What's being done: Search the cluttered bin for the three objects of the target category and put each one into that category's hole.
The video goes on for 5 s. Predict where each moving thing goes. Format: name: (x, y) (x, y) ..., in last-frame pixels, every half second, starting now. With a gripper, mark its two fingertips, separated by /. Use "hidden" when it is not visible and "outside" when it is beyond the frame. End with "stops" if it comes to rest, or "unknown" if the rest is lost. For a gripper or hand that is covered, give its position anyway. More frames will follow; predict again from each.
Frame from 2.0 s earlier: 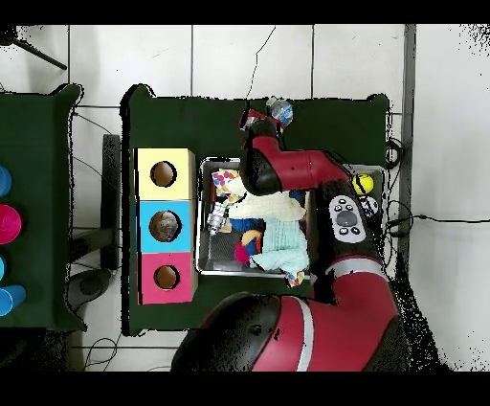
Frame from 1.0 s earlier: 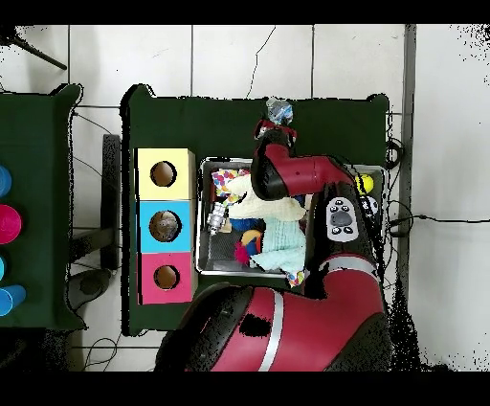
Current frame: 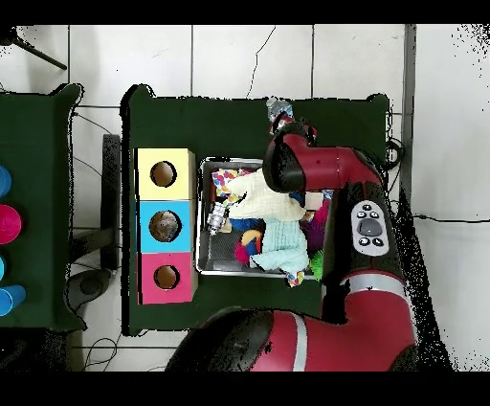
gripper: (293, 112)/(307, 118) (327, 136)/(341, 145) (348, 143)/(361, 154) (328, 155)/(342, 165) (323, 162)/(336, 172) (325, 165)/(338, 174) (321, 171)/(334, 180) (318, 171)/(331, 179) (330, 163)/(343, 171) (345, 165)/(358, 173) (337, 175)/(350, 183)

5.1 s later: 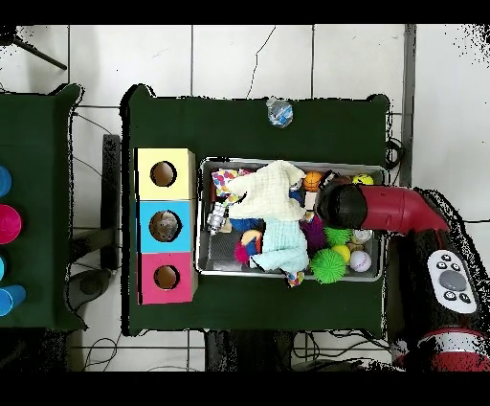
gripper: (335, 177)/(348, 186) (331, 183)/(344, 191) (325, 186)/(337, 194) (328, 184)/(339, 192) (334, 182)/(346, 189) (334, 182)/(346, 189) (333, 183)/(344, 191) (330, 186)/(330, 186) (324, 181)/(324, 181) (311, 171)/(324, 178) (307, 168)/(320, 174)

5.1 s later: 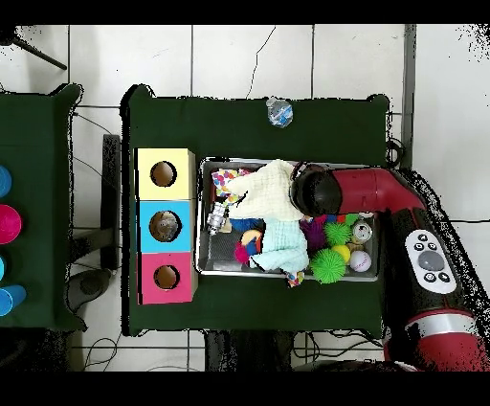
small clear plastic bottle: hidden hidden hidden (332, 192) (332, 192) (332, 192) (332, 192) (333, 192) (334, 192) (336, 189) (345, 182)
gripper: (308, 169)/(321, 175) (317, 172)/(331, 179) (327, 177)/(341, 184) (333, 186)/(347, 192) (330, 196)/(343, 202) (331, 195)/(344, 201) (332, 195)/(344, 201) (340, 193)/(340, 193) (340, 192)/(340, 192) (339, 190)/(340, 190) (350, 181)/(350, 181)

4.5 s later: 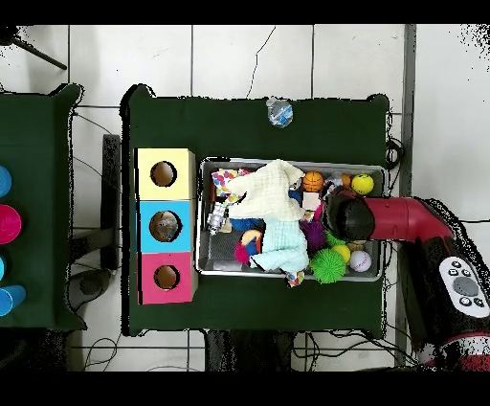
small clear plastic bottle: (336, 189) (345, 182) (333, 181) hidden hidden hidden hidden hidden hidden hidden hidden
gripper: (339, 190)/(339, 190) (350, 181)/(350, 181) (347, 178)/(347, 178) (306, 180)/(307, 180) (267, 196)/(267, 196) (242, 218)/(242, 218) (226, 231)/(226, 231) (210, 232)/(210, 233) (208, 226)/(208, 227) (186, 222)/(186, 223) (169, 218)/(169, 218)

